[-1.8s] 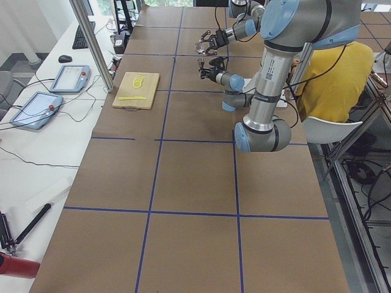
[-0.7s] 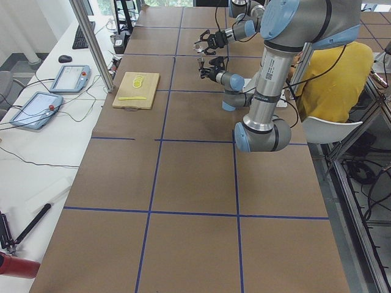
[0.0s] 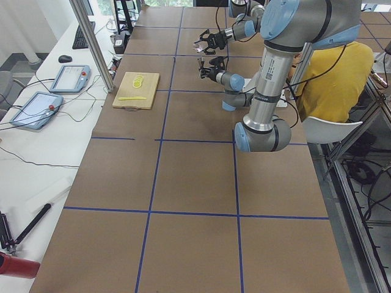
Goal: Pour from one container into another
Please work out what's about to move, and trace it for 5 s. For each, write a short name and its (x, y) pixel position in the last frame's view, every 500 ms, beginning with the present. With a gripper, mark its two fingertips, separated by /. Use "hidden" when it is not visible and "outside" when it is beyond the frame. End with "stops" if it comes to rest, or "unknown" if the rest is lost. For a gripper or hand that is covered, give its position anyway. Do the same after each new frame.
steel jigger: (201, 67) (201, 67) (201, 66) (201, 66) (201, 65) (197, 66) (192, 74) (188, 87) (187, 110) (185, 132) (186, 144)
small clear glass: (199, 48) (199, 48) (198, 48) (198, 47) (198, 47) (197, 43) (194, 40) stops
robot's left gripper: (199, 70)/(202, 69) (200, 70)/(202, 69) (200, 70)/(202, 69) (200, 69)/(202, 68) (198, 68)/(201, 67) (194, 68)/(197, 67) (189, 72)/(192, 70) (186, 89)/(188, 88) (184, 112)/(186, 110) (184, 138)/(185, 136) (185, 150)/(186, 147)
robot's right gripper: (196, 52)/(193, 44) (196, 52)/(193, 44) (196, 52)/(193, 44) (196, 52)/(194, 44) (195, 51)/(193, 43) (194, 45)/(192, 39) (191, 44)/(191, 38) stops

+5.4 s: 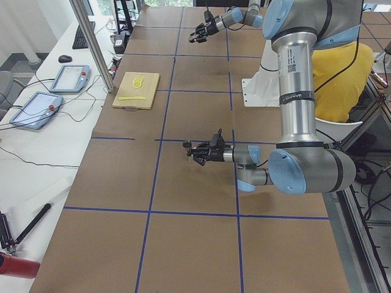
steel jigger: (188, 151) (191, 153) (195, 155) (197, 155) (199, 155) (200, 155) (201, 154) stops
robot's left gripper: (187, 154)/(188, 151) (192, 156)/(193, 153) (193, 158)/(195, 155) (197, 158)/(198, 155) (198, 157)/(199, 154) (199, 157)/(200, 154) (199, 156)/(200, 153) (200, 156)/(201, 153) (200, 156)/(201, 153) (200, 157)/(202, 152) (201, 161)/(205, 148)

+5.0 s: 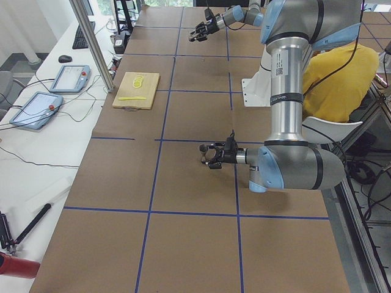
robot's left gripper: (201, 161)/(205, 148) (202, 159)/(206, 145) (201, 159)/(205, 145) (201, 156)/(205, 142) (200, 154)/(204, 139) (199, 148)/(205, 133) (188, 144)/(196, 130) (172, 147)/(181, 133) (143, 149)/(153, 136) (128, 166)/(139, 151) (123, 180)/(133, 163)

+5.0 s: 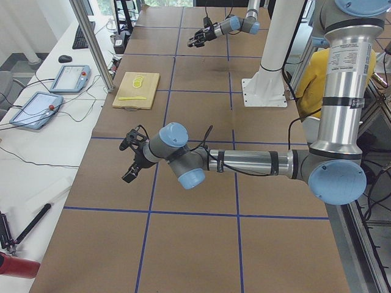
small clear glass: (191, 43) (193, 44) (195, 46) (197, 48) (199, 49) stops
robot's left gripper: (123, 180)/(134, 163) (125, 185)/(134, 166) (142, 192)/(151, 172) (160, 197)/(168, 176) stops
robot's right gripper: (188, 46)/(188, 42) (189, 46)/(190, 43) (190, 49)/(190, 45) (193, 51)/(193, 48) (196, 53)/(197, 49) (198, 54)/(198, 50) (199, 55)/(199, 51) (199, 55)/(199, 51) (199, 55)/(199, 50) (200, 55)/(200, 49) (204, 52)/(203, 46)

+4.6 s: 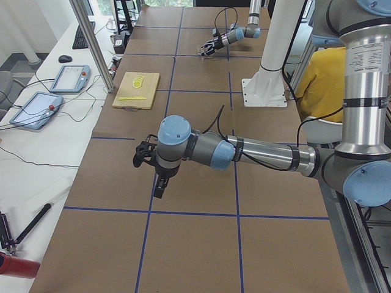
robot's left gripper: (159, 195)/(167, 174) (159, 195)/(167, 174) (160, 195)/(167, 174) (159, 197)/(167, 176) (159, 197)/(166, 176) (151, 199)/(160, 179) (143, 202)/(153, 182) (143, 201)/(151, 181) (154, 198)/(160, 177) (161, 204)/(167, 182) (163, 204)/(168, 182)
robot's right gripper: (200, 55)/(200, 49) (204, 52)/(204, 46) (207, 46)/(206, 41) (206, 43)/(205, 37) (198, 38)/(197, 32) (191, 30)/(190, 24) (183, 18)/(181, 11) (188, 7)/(185, 1) (199, 6)/(195, 1) (202, 7)/(199, 4) (200, 7)/(197, 4)

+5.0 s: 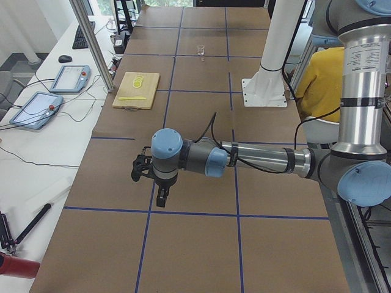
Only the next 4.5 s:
robot's left gripper: (162, 204)/(168, 182) (174, 212)/(177, 190) (174, 213)/(177, 191) (173, 214)/(176, 192) (174, 215)/(176, 193) (173, 213)/(176, 191) stops

